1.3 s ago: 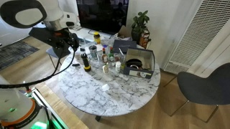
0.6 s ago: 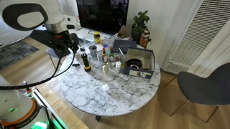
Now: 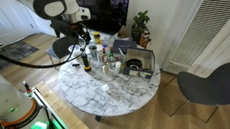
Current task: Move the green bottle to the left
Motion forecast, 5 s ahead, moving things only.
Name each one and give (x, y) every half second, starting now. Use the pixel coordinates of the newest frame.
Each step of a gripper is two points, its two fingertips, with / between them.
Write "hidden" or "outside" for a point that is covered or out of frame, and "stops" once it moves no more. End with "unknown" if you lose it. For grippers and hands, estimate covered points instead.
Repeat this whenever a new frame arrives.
gripper: (88, 44)/(78, 39) (104, 42)/(96, 38) (113, 44)/(105, 41) (113, 43)/(105, 40) (112, 45)/(104, 41) (114, 48)/(107, 45) (114, 49)/(108, 47) (113, 50)/(109, 48) (114, 51)/(110, 49) (113, 51)/(111, 50) (113, 53)/(111, 52)

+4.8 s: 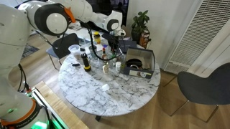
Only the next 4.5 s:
green bottle with red cap: (114, 56) (108, 57) (102, 57) (100, 57) (99, 57) stops
gripper: (114, 52)/(112, 51) (109, 54)/(107, 53) (102, 54)/(100, 52) (99, 52)/(96, 51) (98, 51)/(95, 50) (99, 52)/(96, 51) (99, 52)/(96, 51) (100, 51)/(95, 49) (101, 46)/(95, 42) (100, 43)/(94, 39)

